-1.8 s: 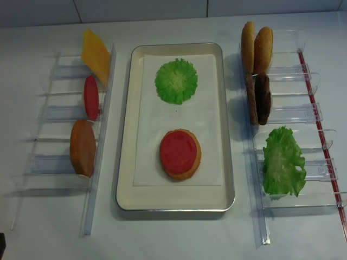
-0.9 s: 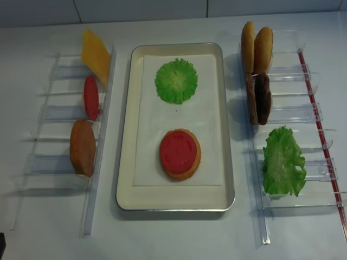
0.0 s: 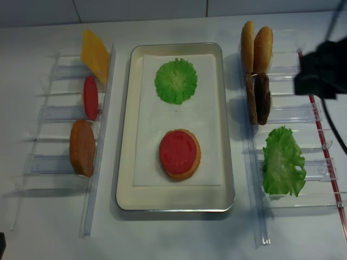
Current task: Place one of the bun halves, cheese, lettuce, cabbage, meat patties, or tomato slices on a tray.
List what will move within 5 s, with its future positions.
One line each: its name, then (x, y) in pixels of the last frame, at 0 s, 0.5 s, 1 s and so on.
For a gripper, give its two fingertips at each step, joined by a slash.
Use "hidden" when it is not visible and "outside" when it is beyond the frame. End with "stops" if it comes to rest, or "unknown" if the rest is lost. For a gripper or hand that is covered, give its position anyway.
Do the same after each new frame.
brown meat patty: (252, 99) (252, 99) (252, 99) (252, 99) (252, 99) (246, 87) (240, 74) (211, 94) (174, 123) (173, 135) (174, 142)
right gripper: (295, 86)/(314, 93) (245, 79)/(268, 81) (241, 82)/(262, 82) (240, 94)/(260, 95) (239, 100)/(259, 101) (238, 85)/(253, 86) (237, 70)/(248, 72) (212, 90)/(219, 94) (179, 122)/(183, 128) (178, 132)/(181, 137) (178, 138)/(182, 143)

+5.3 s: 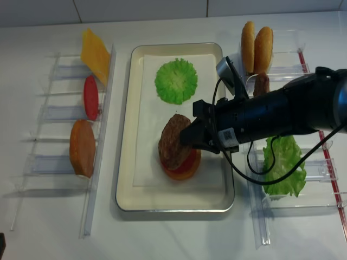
brown meat patty: (176, 142) (174, 145) (176, 146) (177, 148) stops
right gripper: (180, 138)/(183, 143) (180, 141)/(183, 147) (182, 143)/(185, 149) (184, 146)/(189, 152) (185, 146)/(192, 154) (190, 142)/(195, 152) (193, 137)/(201, 147) (193, 122)/(202, 133) (214, 108)/(226, 116) (283, 95)/(289, 112) outside

